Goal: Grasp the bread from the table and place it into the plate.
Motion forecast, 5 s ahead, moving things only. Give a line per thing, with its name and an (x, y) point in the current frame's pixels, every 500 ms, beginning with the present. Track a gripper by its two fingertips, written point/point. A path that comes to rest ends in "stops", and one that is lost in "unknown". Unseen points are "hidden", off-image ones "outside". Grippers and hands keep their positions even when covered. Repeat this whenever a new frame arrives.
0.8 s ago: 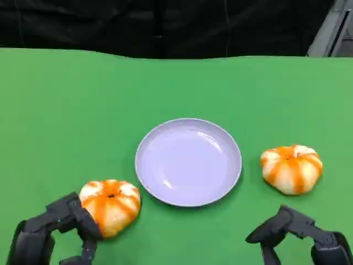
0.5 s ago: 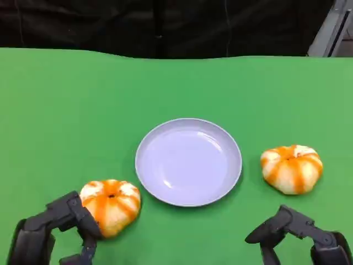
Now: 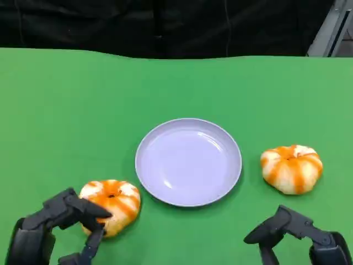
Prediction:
orange-striped bread roll: (109, 208) (109, 208) (109, 208) (109, 207) (108, 203) (117, 202) (129, 198) (155, 178) (170, 161) (175, 169) (176, 183)
left gripper: (101, 225)/(111, 215) (126, 248)/(117, 170) (125, 242)/(127, 171) (120, 235)/(133, 176) (116, 227)/(130, 182) (125, 218)/(140, 192) (132, 213)/(152, 188) (156, 192)/(178, 168) (174, 174)/(193, 152) (181, 190)/(202, 143) (181, 205)/(196, 144)
right gripper: (263, 236)/(244, 241) (261, 236)/(242, 240) (260, 236)/(240, 240) (258, 237)/(239, 241) (258, 238)/(238, 243) (257, 236)/(237, 240) (257, 235)/(237, 239) (255, 236)/(235, 240) (253, 238)/(233, 242) (251, 239)/(231, 244) (250, 240)/(231, 244)

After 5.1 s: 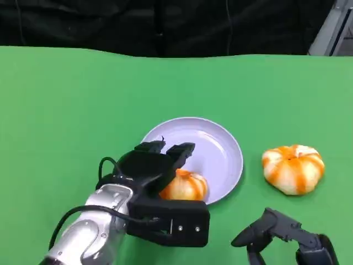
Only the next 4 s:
left gripper: (180, 208)/(194, 145) (176, 205)/(192, 142) (166, 197)/(182, 131) (161, 191)/(163, 126) (131, 203)/(143, 176) (102, 224)/(122, 232) (99, 224)/(117, 237) stops
right gripper: (250, 240)/(231, 244) (250, 239)/(231, 243) (250, 237)/(231, 242) (249, 237)/(230, 241) (254, 237)/(234, 241) (263, 240)/(244, 244) (264, 238)/(246, 242) (265, 240)/(246, 244) (265, 241)/(247, 246)

